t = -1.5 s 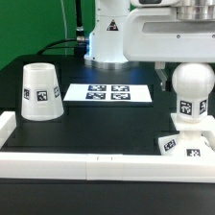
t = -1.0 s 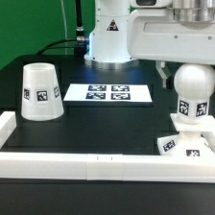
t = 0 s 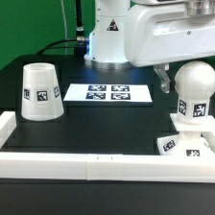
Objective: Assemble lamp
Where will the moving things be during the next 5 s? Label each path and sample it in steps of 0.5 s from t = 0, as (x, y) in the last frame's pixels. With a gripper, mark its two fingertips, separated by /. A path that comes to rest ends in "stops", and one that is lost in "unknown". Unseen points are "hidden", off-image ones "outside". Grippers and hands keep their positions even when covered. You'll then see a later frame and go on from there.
gripper: (173, 91)/(213, 83) (180, 95)/(207, 84) (195, 96)/(199, 82) (203, 97)/(191, 82) (204, 99)/(182, 84) (200, 98)/(184, 86) (188, 97)/(192, 86) (183, 96)/(205, 88) (181, 94)/(211, 90) (178, 91)/outside (177, 90)/outside

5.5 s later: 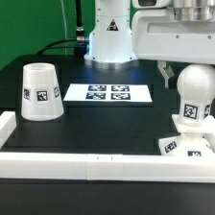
gripper: (176, 89)/outside (178, 88)/outside (179, 91)/outside (185, 93)/(212, 83) (189, 95)/(202, 82) (204, 98)/(195, 83) (213, 98)/(191, 83) (210, 97)/(187, 85) (203, 97)/(193, 84) (194, 97)/(204, 85) (187, 94)/(211, 86)

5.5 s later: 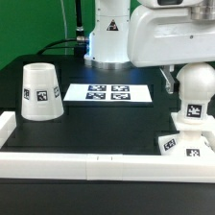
white lamp bulb: (197, 92) (191, 92) (188, 91) stops
white lamp base: (190, 141) (185, 141) (182, 140) stops
gripper: (178, 92)/(213, 88) (171, 90)/(211, 91) (166, 88)/(213, 92) (166, 70)/(212, 70) (159, 61)/(202, 60) (137, 63)/(176, 59) (85, 67)/(123, 62) (86, 67)/(123, 62) (53, 60)/(87, 55) (54, 61)/(88, 56) (40, 64)/(71, 57)

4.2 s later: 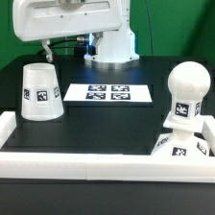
white lamp shade: (42, 92) (42, 92) (42, 92) (43, 92) (45, 91) (47, 90) (69, 82) (89, 73) (107, 62) (139, 43) (179, 29)
gripper: (55, 61)/(88, 56) (49, 61)/(80, 55) (40, 69)/(71, 62) (43, 76)/(73, 68) (54, 73)/(62, 71) (57, 72)/(59, 72) (76, 70)/(78, 69) (108, 40)/(110, 39) (110, 39)/(113, 39) (163, 15)/(166, 14) outside

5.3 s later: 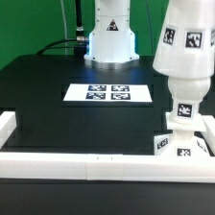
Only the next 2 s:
white lamp shade: (188, 38) (189, 61) (188, 83) (186, 97) (186, 97)
gripper: (207, 9)/(209, 8) (208, 42)/(210, 42) (206, 49)/(213, 47) (173, 51)/(210, 41) (173, 43)/(211, 34)

